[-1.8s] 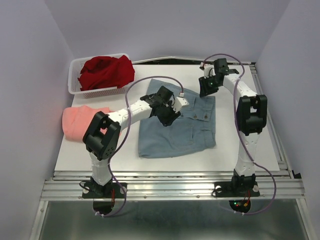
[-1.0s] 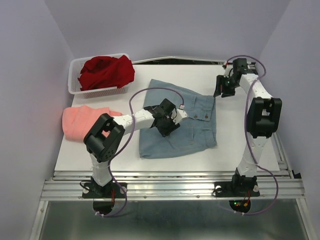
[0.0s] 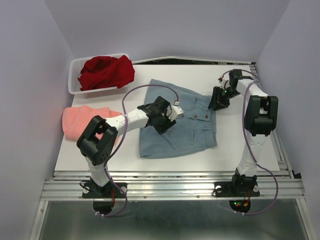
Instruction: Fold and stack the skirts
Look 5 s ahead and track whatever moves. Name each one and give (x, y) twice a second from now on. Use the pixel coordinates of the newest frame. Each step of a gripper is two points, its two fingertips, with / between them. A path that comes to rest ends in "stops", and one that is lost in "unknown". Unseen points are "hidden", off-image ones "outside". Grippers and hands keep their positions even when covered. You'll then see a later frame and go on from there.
blue denim skirt: (175, 121) (175, 121) (181, 121) (189, 121) (189, 121) (189, 121) (189, 120) (185, 117) (182, 115) (183, 117) (182, 121)
robot's left gripper: (162, 126)/(166, 132) (152, 120)/(157, 124) (152, 119)/(157, 123) (154, 115)/(159, 119) (154, 132)/(156, 139) (152, 147)/(151, 158) (153, 145)/(153, 151) (146, 142)/(146, 143) (147, 138)/(147, 139) (143, 138)/(143, 150) (154, 152)/(153, 165)
robot's right gripper: (209, 108)/(214, 110) (206, 114)/(210, 116) (213, 109)/(213, 109) (218, 120)/(218, 120) (222, 113)/(231, 111) (228, 149)/(230, 142) (223, 151)/(224, 143) (224, 138)/(224, 138) (224, 129)/(224, 129) (223, 132)/(223, 132) (223, 134)/(223, 134)

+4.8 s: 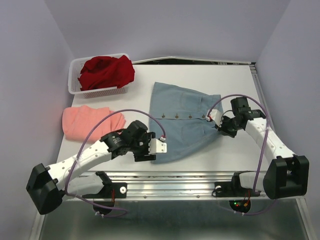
blue denim skirt: (182, 121) (182, 121) (183, 121) (183, 121) (182, 125) (182, 129) (182, 128) (182, 127) (182, 127) (182, 128) (181, 132)
robot's left gripper: (149, 144)/(149, 157) (158, 157)/(156, 167) (155, 157)/(155, 157) (150, 146)/(150, 146) (149, 134)/(149, 134) (148, 107)/(148, 107) (153, 101)/(153, 101) (151, 97)/(153, 101) (153, 83)/(157, 92) (155, 100)/(157, 106) (149, 99)/(153, 104)
robot's right gripper: (223, 134)/(223, 134) (224, 135)/(224, 135) (224, 136)/(224, 136) (226, 135)/(226, 135) (230, 141)/(230, 141) (226, 125)/(226, 125) (221, 123)/(221, 122) (217, 115)/(220, 108) (217, 111)/(221, 103) (218, 125)/(218, 125) (219, 139)/(219, 139)

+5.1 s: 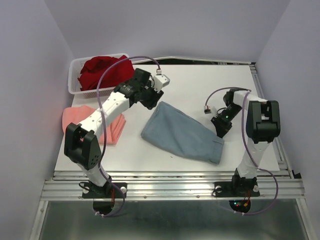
blue denim skirt: (181, 134) (179, 136) (178, 132) (177, 129) (177, 129) (176, 124) (175, 119) stops
robot's left gripper: (152, 101)/(157, 106) (159, 129)/(164, 133) (158, 97)/(161, 103) (154, 97)/(159, 104) (151, 123)/(155, 126) (163, 100)/(167, 103) (151, 81)/(162, 90) (137, 79)/(152, 88) (161, 135)/(164, 151) (167, 143)/(166, 159) (171, 147)/(170, 154)
robot's right gripper: (218, 140)/(219, 139) (216, 145)/(218, 142) (220, 120)/(223, 118) (214, 124)/(217, 123) (213, 140)/(213, 140) (200, 146)/(200, 145) (196, 126)/(198, 123) (166, 120)/(169, 122) (166, 134)/(168, 136) stops

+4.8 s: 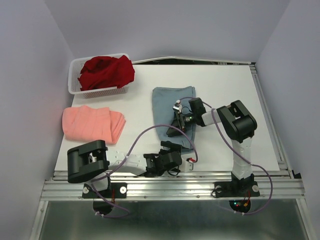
blue denim skirt: (175, 119) (175, 119) (175, 125) (178, 129) (179, 136) (179, 139) (179, 139) (179, 138) (179, 136) (178, 134) (178, 132)
robot's left gripper: (170, 142)/(169, 157) (170, 149)/(170, 149) (171, 155)/(171, 155) (177, 158)/(177, 158) (176, 143)/(176, 143) (176, 141)/(176, 141) (176, 144)/(176, 144) (173, 125)/(173, 125) (171, 119)/(171, 119) (171, 116)/(171, 116) (171, 115)/(172, 116)
robot's right gripper: (166, 134)/(168, 136) (166, 133)/(168, 136) (163, 108)/(166, 107) (166, 110)/(169, 108) (169, 127)/(172, 126) (168, 116)/(171, 115) (174, 115)/(175, 115) (174, 122)/(175, 122) (175, 123)/(176, 123) (174, 121)/(176, 121) (180, 106)/(186, 107)

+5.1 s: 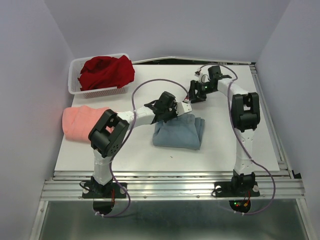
blue denim skirt: (178, 132) (178, 133) (178, 132) (177, 128) (176, 125) (176, 125) (175, 126) (162, 127) (136, 127) (113, 118) (102, 117)
robot's left gripper: (171, 114)/(172, 116) (161, 91)/(171, 104) (168, 129)/(174, 133) (165, 125)/(171, 125) (149, 109)/(161, 113) (153, 119)/(164, 122) (160, 118)/(161, 118) (151, 117)/(151, 117) (126, 118)/(126, 118) (105, 107)/(105, 107) (91, 106)/(91, 106)
robot's right gripper: (185, 101)/(191, 102) (195, 89)/(199, 92) (183, 126)/(185, 129) (182, 129)/(187, 133) (189, 121)/(196, 122) (189, 131)/(197, 133) (188, 130)/(196, 132) (187, 129)/(195, 131) (188, 128)/(196, 129) stops

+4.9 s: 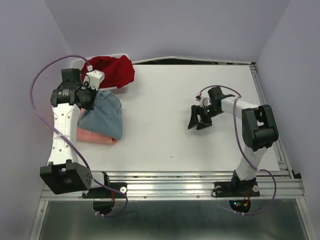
blue denim skirt: (102, 116) (100, 119) (99, 121) stops
red skirt: (106, 73) (106, 73) (106, 73) (106, 73) (106, 73) (106, 73) (112, 70) (184, 94) (200, 115) (200, 122) (196, 124)
robot's left gripper: (93, 105)/(93, 105) (83, 116)/(83, 116) (77, 118)/(82, 120) (64, 76)/(81, 82) (92, 64)/(106, 69) (96, 76)/(101, 77) (105, 51)/(105, 51) (181, 55)/(181, 55) (177, 121)/(177, 121) (188, 118)/(189, 130) (157, 94)/(166, 102)
robot's right gripper: (188, 128)/(197, 129) (189, 129)/(197, 130) (189, 130)/(197, 130) (189, 127)/(198, 127) (191, 124)/(201, 122) (192, 125)/(203, 124) (194, 120)/(205, 119) (228, 90)/(239, 93) (240, 103)/(251, 106) (228, 103)/(237, 106) (201, 107)/(210, 105)

